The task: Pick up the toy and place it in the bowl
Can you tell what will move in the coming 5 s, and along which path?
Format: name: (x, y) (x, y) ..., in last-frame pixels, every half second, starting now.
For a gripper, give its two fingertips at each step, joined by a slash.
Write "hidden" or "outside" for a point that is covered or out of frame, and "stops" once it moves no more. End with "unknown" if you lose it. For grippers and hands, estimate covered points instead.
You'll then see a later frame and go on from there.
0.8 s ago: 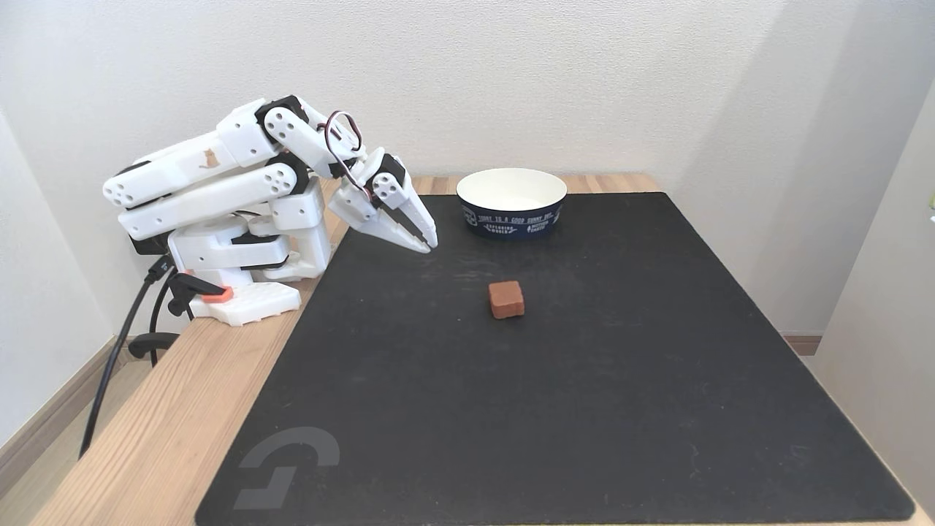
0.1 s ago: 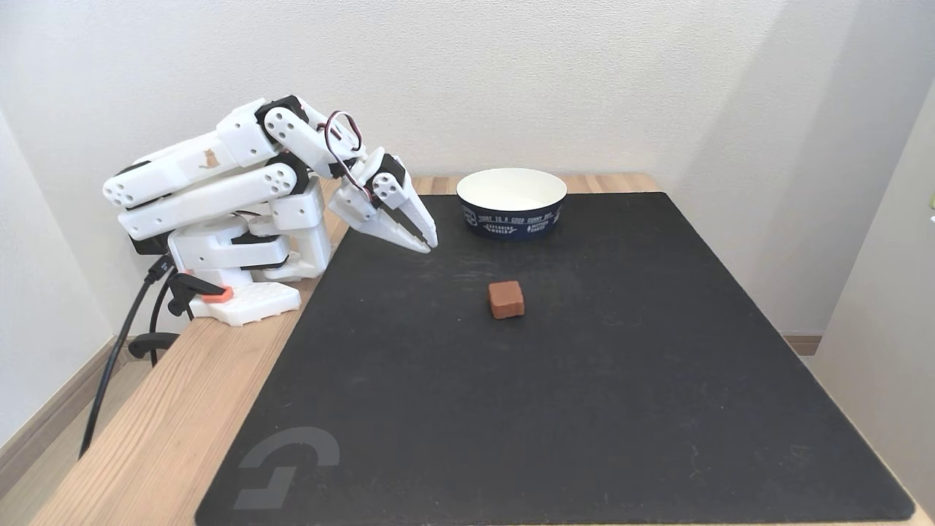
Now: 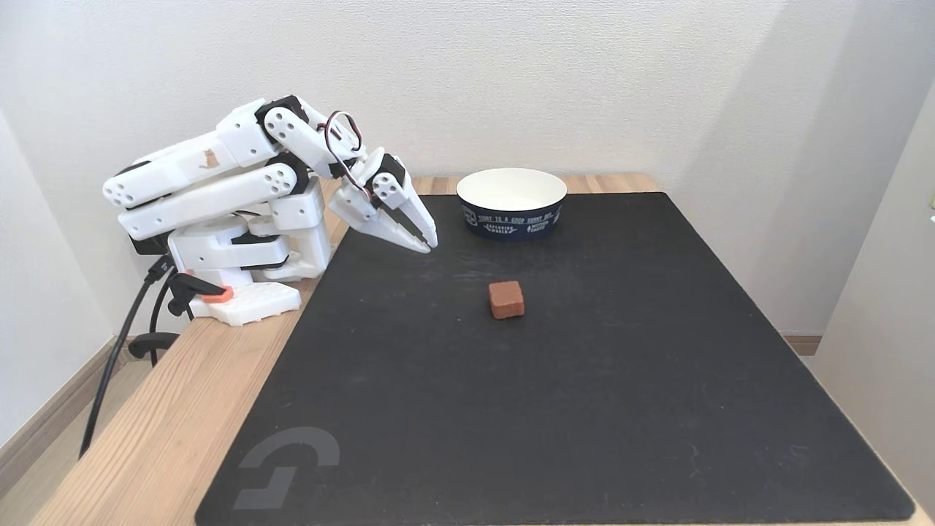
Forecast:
small brown cube: (505, 300) (505, 300) (505, 300) (505, 300) (505, 300) (503, 300) (523, 262) (523, 216) (507, 193) (517, 202) (517, 202)
white robot gripper: (428, 250)/(435, 244) (429, 251)/(456, 229) (433, 257)/(478, 224) (451, 283)/(506, 264) (468, 310)/(535, 305) (480, 308)/(529, 305) (505, 271)/(543, 264) (513, 219)/(543, 196) (505, 184)/(524, 148) (502, 196)/(521, 171) (476, 219)/(489, 202)

